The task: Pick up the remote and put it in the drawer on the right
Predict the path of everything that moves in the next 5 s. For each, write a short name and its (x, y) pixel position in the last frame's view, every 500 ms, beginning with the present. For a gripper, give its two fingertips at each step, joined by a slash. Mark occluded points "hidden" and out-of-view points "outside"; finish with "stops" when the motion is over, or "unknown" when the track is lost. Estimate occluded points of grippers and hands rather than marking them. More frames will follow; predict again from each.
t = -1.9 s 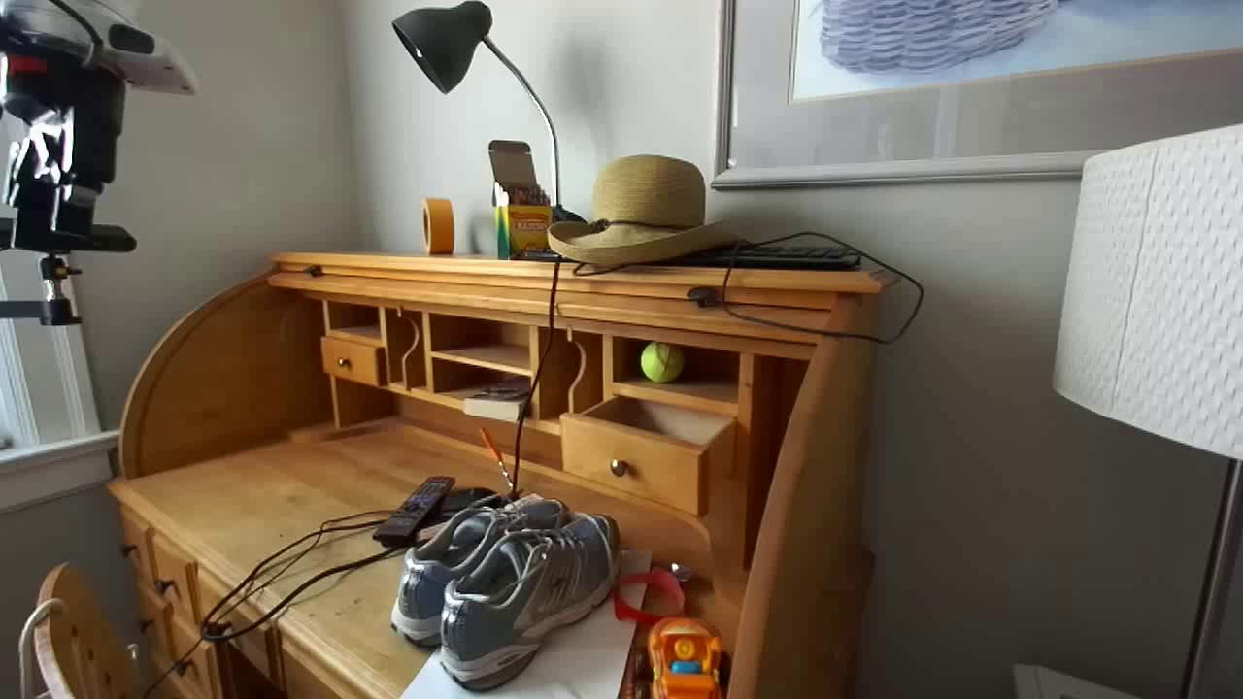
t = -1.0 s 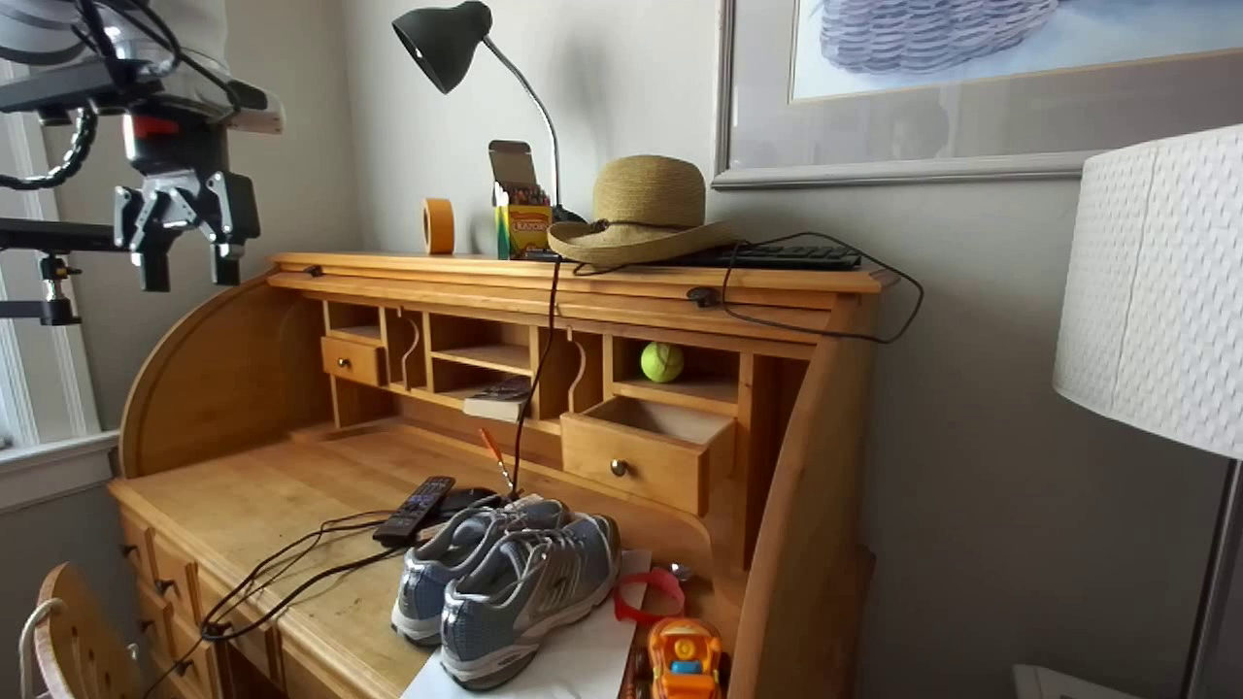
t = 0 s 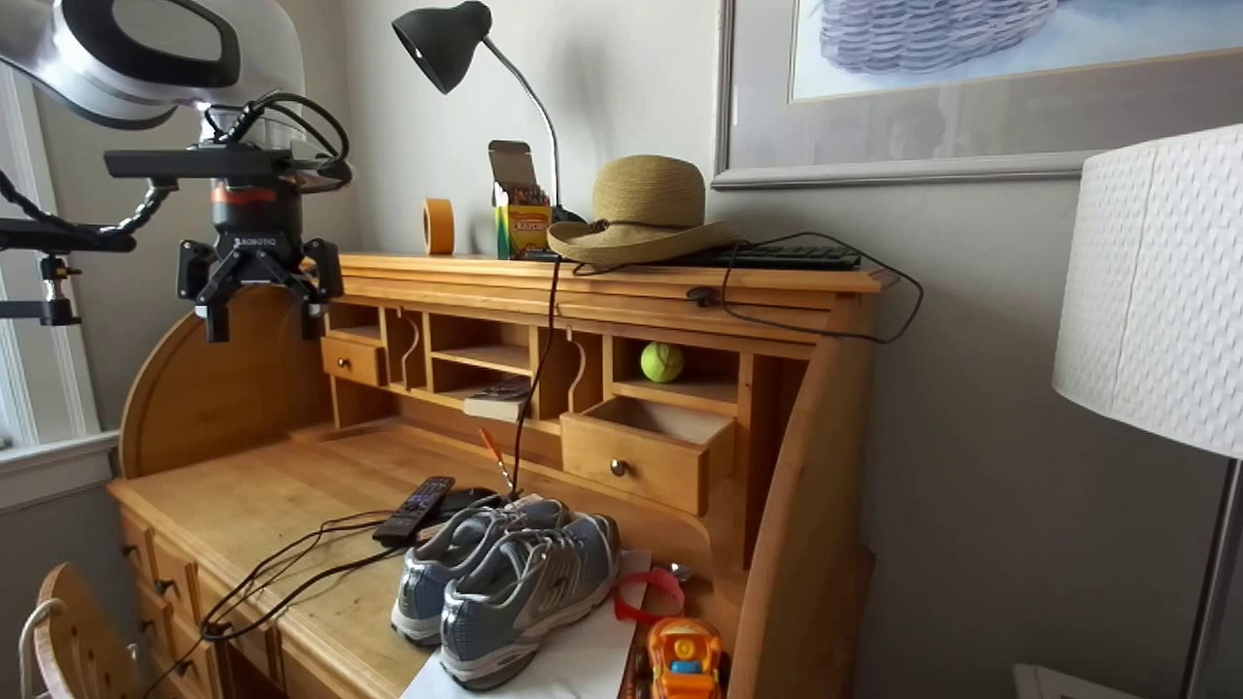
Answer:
black remote control: (414, 511) (414, 511) (414, 511) (414, 511) (414, 511) (414, 511) (414, 511) (421, 511) (414, 502) (400, 490) (380, 478)
gripper: (310, 340)/(225, 343) (386, 367)/(311, 374) (408, 435)/(345, 432) (401, 476)/(346, 459) (411, 479)/(362, 462) (423, 512)/(378, 498) (432, 531)/(380, 526) (432, 535)/(398, 535) (425, 536)/(392, 535) (402, 522)/(369, 516) (370, 517)/(344, 501)

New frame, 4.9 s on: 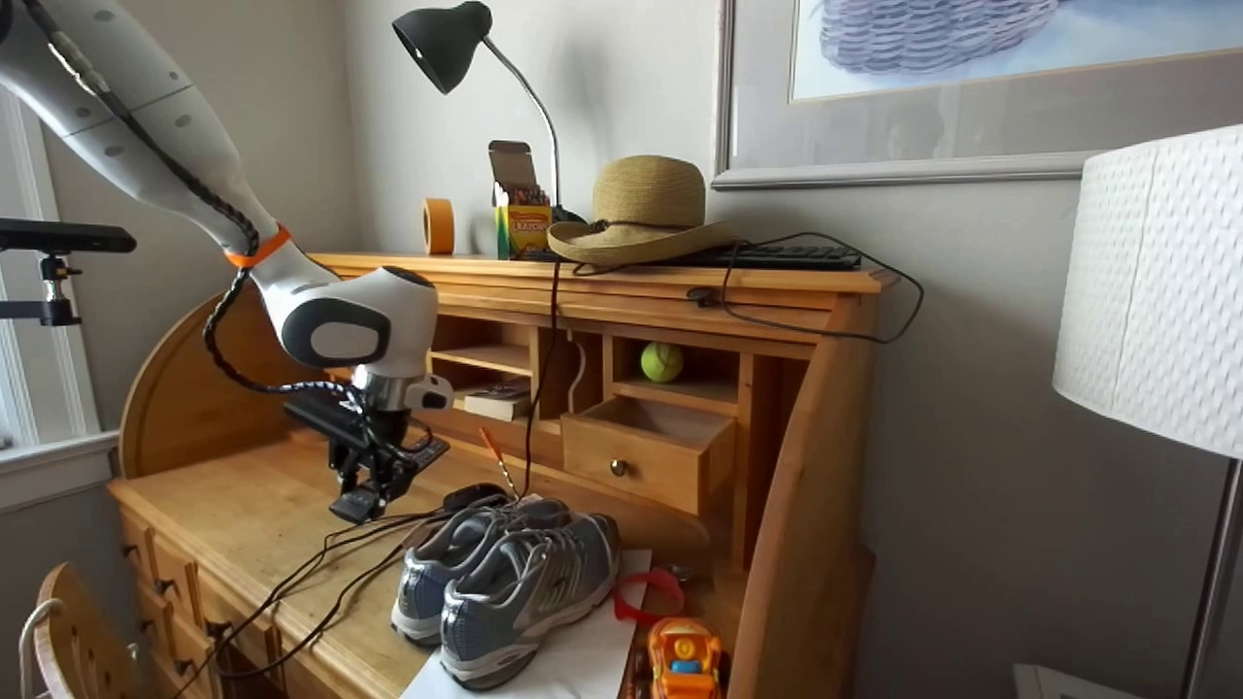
black remote control: (388, 480) (323, 468) (280, 448) (277, 437) (322, 410) (394, 337) (445, 307) (444, 310) (443, 311) (508, 321) (550, 309)
gripper: (377, 517)/(349, 503) (279, 511)/(262, 483) (214, 481)/(218, 445) (201, 470)/(212, 432) (255, 447)/(271, 408) (340, 375)/(356, 332) (387, 297)/(406, 256) (388, 322)/(409, 282) (373, 305)/(398, 263) (448, 311)/(476, 273) (485, 298)/(513, 264)

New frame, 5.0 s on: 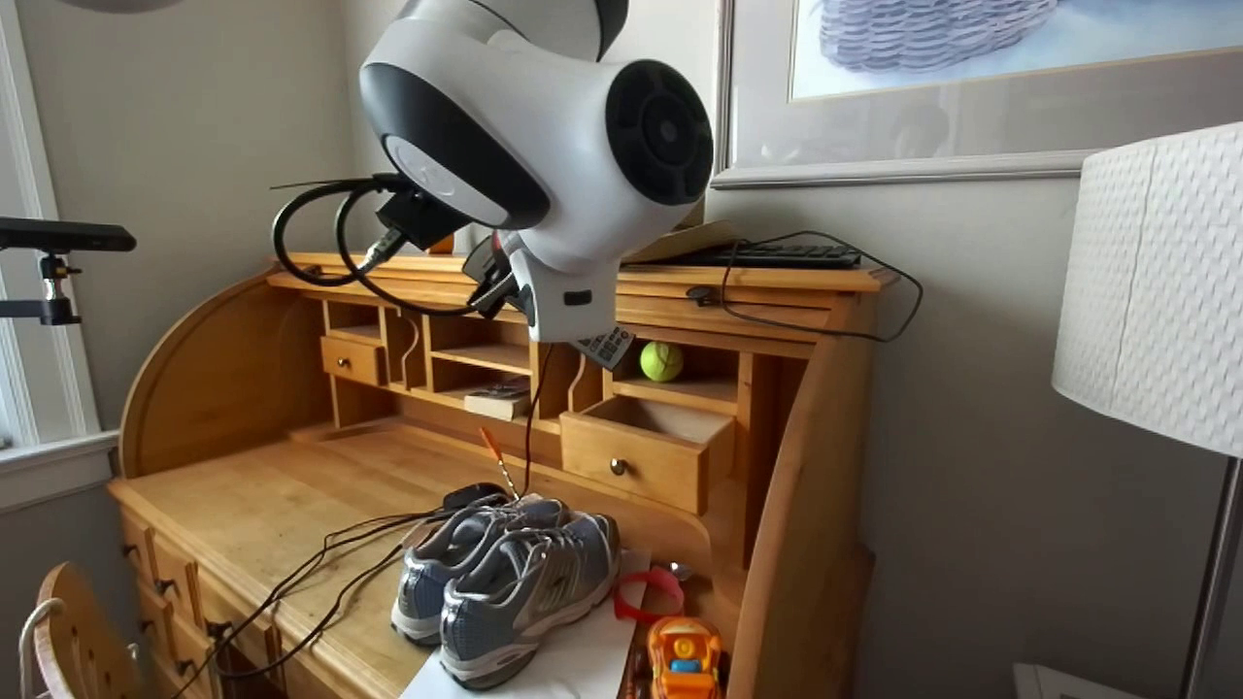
black remote control: (550, 309) (556, 327) (562, 345) (583, 370) (600, 381) (608, 377) (630, 387) (635, 414) stops
gripper: (485, 298)/(513, 264) (455, 303)/(481, 269) (491, 336)/(516, 303) (516, 356)/(538, 322) (539, 358)/(561, 323) (543, 360)/(568, 329) (577, 377)/(600, 349) (575, 400)/(597, 373) (592, 413)/(613, 386) (600, 418)/(621, 392) (617, 407)/(621, 403)

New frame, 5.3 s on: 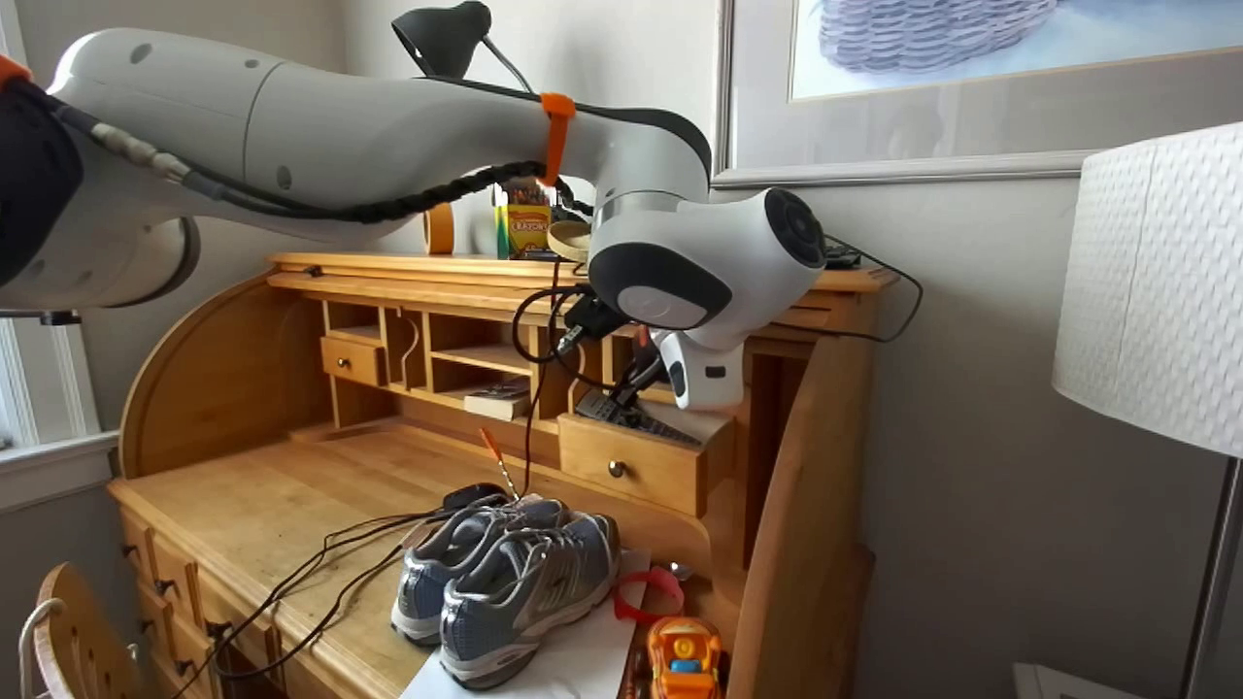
gripper: (617, 399)/(619, 397) (589, 363)/(590, 363) (564, 351)/(565, 351) (565, 352)/(566, 352) (542, 358)/(543, 358) (535, 374)/(535, 374) (523, 372)/(523, 371) (539, 373)/(539, 372) (553, 384)/(553, 383) (565, 399)/(565, 399) (580, 401)/(580, 401)

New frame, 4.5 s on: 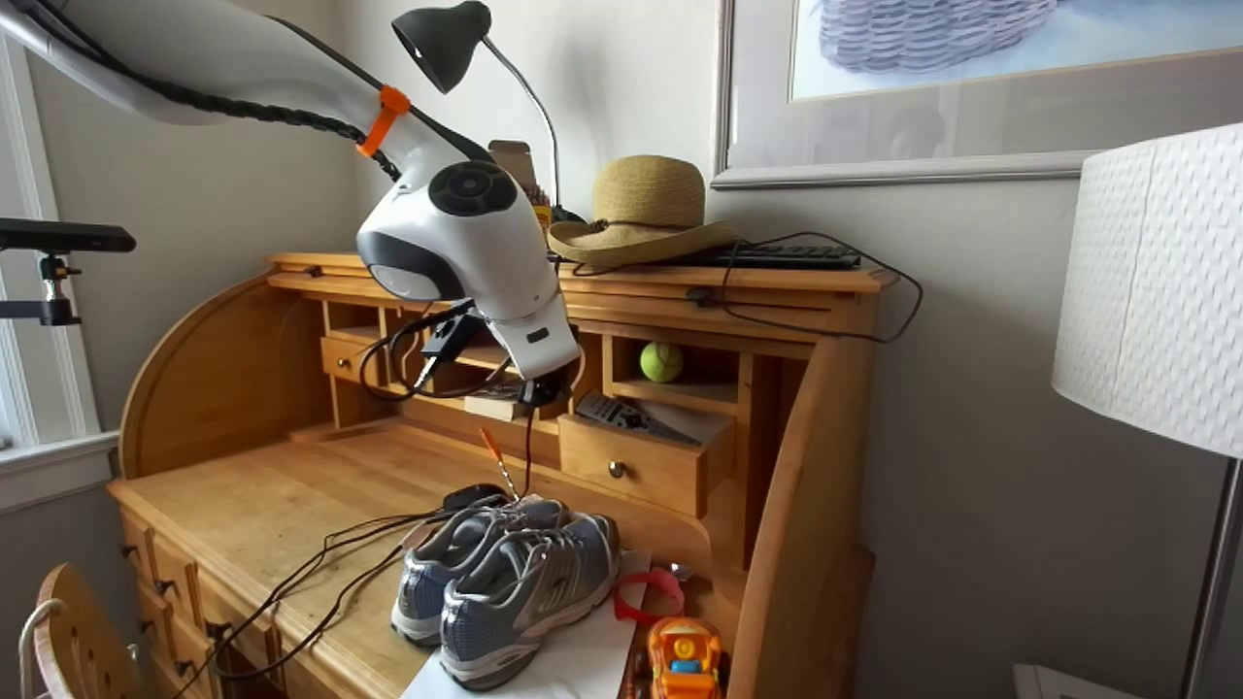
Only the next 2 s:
gripper: (563, 398)/(564, 398) (580, 400)/(580, 400) (578, 410)/(578, 410) (550, 402)/(550, 401) (480, 418)/(480, 417)

